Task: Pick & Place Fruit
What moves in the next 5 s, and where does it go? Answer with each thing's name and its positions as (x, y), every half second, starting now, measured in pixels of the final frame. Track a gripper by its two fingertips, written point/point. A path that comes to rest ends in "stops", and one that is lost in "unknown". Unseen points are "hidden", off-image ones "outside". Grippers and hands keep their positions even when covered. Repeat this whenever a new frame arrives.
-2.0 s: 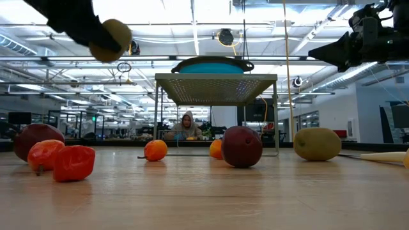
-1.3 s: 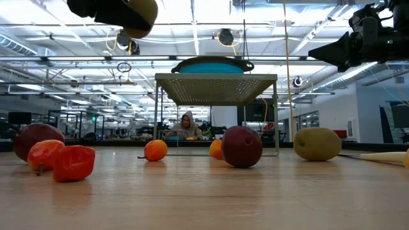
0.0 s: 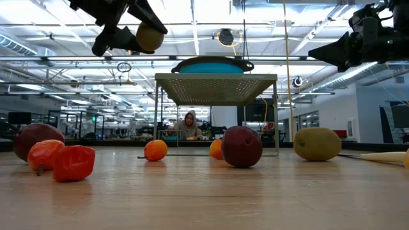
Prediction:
brown kiwi: (150, 36) (159, 19) hidden hidden hidden hidden hidden (173, 1) (170, 8) (171, 11) (170, 17)
robot's left gripper: (156, 50)/(167, 31) (167, 33)/(175, 11) outside outside outside outside outside outside (176, 20)/(184, 0) (174, 16)/(185, 7) (173, 24)/(183, 17)

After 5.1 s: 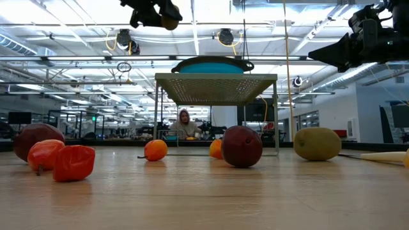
brown kiwi: (170, 18) (183, 30) (197, 41) (200, 55) hidden hidden hidden hidden hidden hidden hidden
robot's left gripper: (173, 24)/(182, 17) (184, 34)/(193, 28) (201, 48)/(210, 42) (202, 65)/(210, 60) (198, 68)/(207, 63) (200, 74)/(209, 70) (198, 74)/(207, 71) (198, 74)/(208, 71) (197, 63)/(210, 59) (185, 39)/(198, 31) (182, 30)/(194, 18)

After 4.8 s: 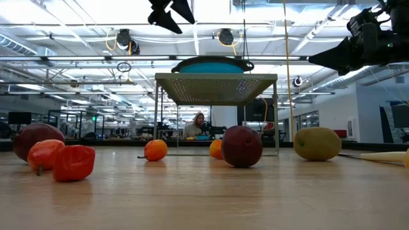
robot's left gripper: (182, 32)/(194, 22) (184, 25)/(197, 11) (190, 14)/outside (193, 4)/outside (189, 6)/outside (195, 19)/outside (205, 23)/outside (209, 31)/outside (206, 37)/(219, 4) (179, 29)/outside (159, 29)/outside
robot's right gripper: (309, 61)/(309, 61) (309, 61)/(309, 61) (309, 61)/(309, 61) (309, 61)/(309, 61) (309, 61)/(309, 61) (309, 61)/(309, 61) (310, 58)/(310, 58) (315, 52)/(315, 52) stops

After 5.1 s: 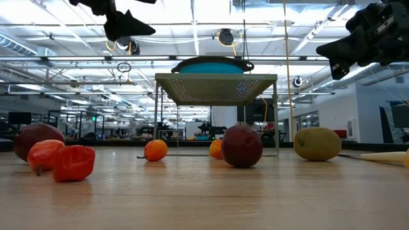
robot's left gripper: (155, 29)/outside (132, 31)/(128, 5) (116, 30)/(112, 20) (104, 28)/(103, 27) (90, 28)/(90, 28) (81, 27)/(81, 27) (80, 27)/(80, 27) (80, 28)/(80, 28) (81, 29)/(80, 28) stops
robot's right gripper: (317, 51)/(317, 51) (314, 53)/(314, 53) (313, 55)/(313, 55) (303, 47)/(303, 47) (296, 38)/(296, 38) (280, 12)/(280, 12) (264, 4)/(264, 4) (268, 6)/(268, 6) (279, 15)/(275, 22) (297, 17)/(286, 32) (297, 17)/(286, 32)

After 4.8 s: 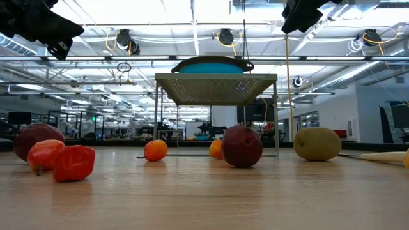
brown kiwi: (318, 144) (318, 144) (318, 144) (318, 144) (318, 144) (318, 144) (318, 144) (318, 144) (316, 141) (309, 125) (301, 109)
robot's right gripper: (297, 17)/(286, 32) (296, 18)/(287, 32) (304, 19)/(289, 42) (311, 26)/(292, 53) (308, 22)/(290, 51) (323, 62)/(300, 80) (331, 99)/(305, 110) (325, 130)/(297, 134) (330, 153)/(300, 150) (326, 153)/(303, 150) (316, 137)/(298, 137)

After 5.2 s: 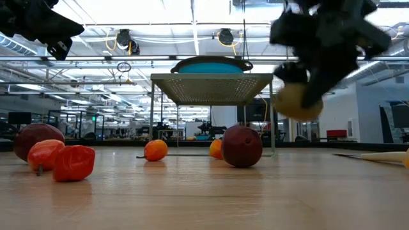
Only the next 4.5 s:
brown kiwi: (298, 102) (269, 41) (255, 22) (236, 12) (231, 19) (234, 10) (233, 8) (230, 6) (227, 3) (225, 1)
robot's right gripper: (302, 106)/(285, 110) (267, 31)/(255, 46) (259, 20)/(248, 36) (228, 3)/(230, 27) (219, 10)/(232, 36) outside/(236, 23) outside/(235, 22) outside/(230, 23) outside/(216, 7) outside/(213, 4)

